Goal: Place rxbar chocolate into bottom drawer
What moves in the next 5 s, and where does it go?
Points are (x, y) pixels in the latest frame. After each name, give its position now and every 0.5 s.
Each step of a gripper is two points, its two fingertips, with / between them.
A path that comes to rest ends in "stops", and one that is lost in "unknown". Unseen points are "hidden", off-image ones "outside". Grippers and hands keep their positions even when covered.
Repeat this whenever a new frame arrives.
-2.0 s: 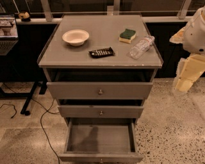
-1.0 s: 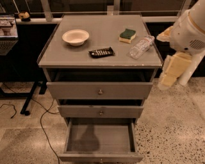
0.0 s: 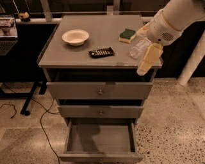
robot gripper with yellow fingers: (140, 73)/(137, 33) (135, 70)/(133, 33) (131, 67)/(129, 32) (126, 62)/(124, 31) (122, 60)/(120, 33) (122, 60)/(121, 33) (120, 61)/(121, 35) (116, 60)/(117, 36) (112, 61)/(113, 37) (110, 61)/(111, 42) (109, 60)/(109, 45)

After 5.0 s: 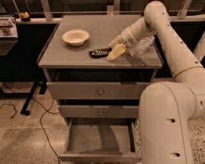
black chocolate rxbar: (102, 53) (101, 54) (101, 54) (101, 54) (101, 54) (104, 57) (108, 62) (111, 71) (113, 75) (114, 78) (115, 81)
clear plastic water bottle: (142, 47) (142, 47) (142, 47) (142, 47) (142, 47) (143, 48) (147, 49) stops
robot gripper with yellow fingers: (109, 60)/(109, 45) (108, 57)/(108, 47) (108, 57)/(108, 48) (108, 57)/(107, 48) (108, 57)/(107, 48) (111, 60)/(110, 51) (117, 64)/(115, 56) (119, 66)/(118, 63) (121, 71)/(120, 67) (122, 74)/(122, 70) (123, 77)/(122, 73)

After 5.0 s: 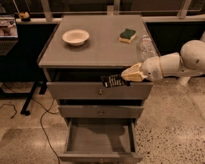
black chocolate rxbar: (115, 81) (115, 84) (113, 94) (108, 105) (106, 109) (108, 112) (113, 118) (115, 123) (116, 127) (117, 129) (116, 130)
robot gripper with yellow fingers: (123, 77)/(122, 73) (122, 80)/(122, 76) (121, 90)/(121, 86) (115, 103)/(115, 99) (112, 107)/(112, 103) (113, 110)/(113, 106) (117, 116)/(117, 112) (119, 121)/(119, 118) (120, 126)/(120, 123) (120, 128)/(120, 125) (119, 128)/(119, 126)

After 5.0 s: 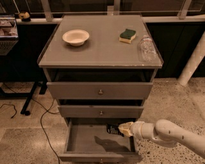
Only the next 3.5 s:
black chocolate rxbar: (116, 130) (117, 131) (119, 132) (119, 134) (120, 137) (120, 139) stops
robot gripper with yellow fingers: (119, 128)/(119, 126) (120, 129)/(120, 127) (122, 131)/(122, 128) (123, 134)/(123, 131) (123, 136)/(124, 134) (123, 138)/(123, 136) stops

